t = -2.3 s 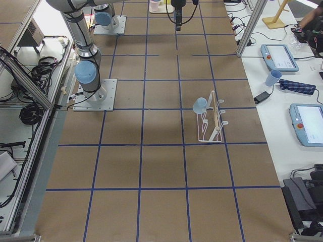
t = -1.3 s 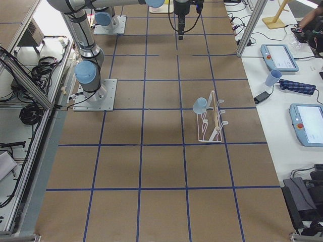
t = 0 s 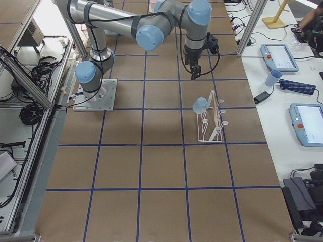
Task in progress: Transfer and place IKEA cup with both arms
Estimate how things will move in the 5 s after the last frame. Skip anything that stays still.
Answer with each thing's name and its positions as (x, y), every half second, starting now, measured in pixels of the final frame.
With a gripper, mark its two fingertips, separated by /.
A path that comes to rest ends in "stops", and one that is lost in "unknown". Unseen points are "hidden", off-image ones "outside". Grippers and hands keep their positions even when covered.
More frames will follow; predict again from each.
light blue cup: (200, 105) (200, 105) (200, 105) (200, 105) (200, 105) (200, 105) (200, 105) (200, 103) (200, 99) (195, 88) (186, 73)
robot's right gripper: (188, 65)/(193, 79) (193, 79)/(199, 92) (198, 90)/(205, 103) (199, 94)/(208, 106) (197, 96)/(206, 108) (196, 98)/(205, 109) (197, 99)/(205, 109) (198, 100)/(205, 108) (199, 96)/(206, 105) (195, 82)/(202, 91) (185, 65)/(191, 74)

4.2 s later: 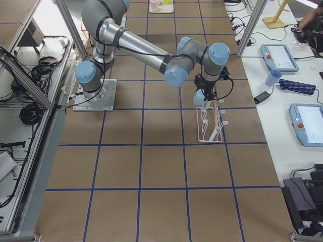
light blue cup: (200, 97) (191, 82) (183, 67) (179, 51) (175, 35) hidden hidden hidden hidden hidden hidden
robot's left gripper: outside outside outside outside outside outside (175, 3)/outside (174, 6)/outside (174, 13)/outside (176, 11)/outside (177, 10)/outside
robot's right gripper: (199, 92)/(205, 100) (191, 75)/(198, 84) (182, 60)/(187, 69) (178, 45)/(181, 55) (176, 27)/(176, 37) (173, 15)/(172, 27) (174, 4)/(169, 15) outside/(169, 7) outside/(171, 1) stops

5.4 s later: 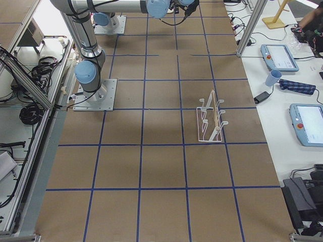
robot's left gripper: (178, 9)/outside (179, 7)/outside (179, 3)/outside outside outside outside outside (179, 10)/(179, 9) (182, 18)/(182, 18) (180, 13)/(180, 13) (175, 1)/(175, 1)
robot's right gripper: outside/(172, 1) outside/(172, 1) outside outside outside/(171, 1) outside/(171, 2) outside/(175, 3) outside/(174, 15) (175, 13)/(170, 26) (175, 22)/(172, 32) (174, 26)/(174, 37)

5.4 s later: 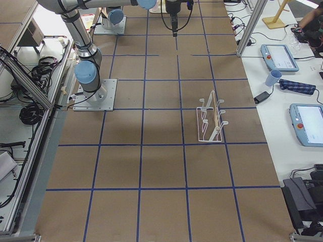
robot's left gripper: outside outside outside outside/(168, 1) outside/(168, 1) outside outside outside outside outside outside

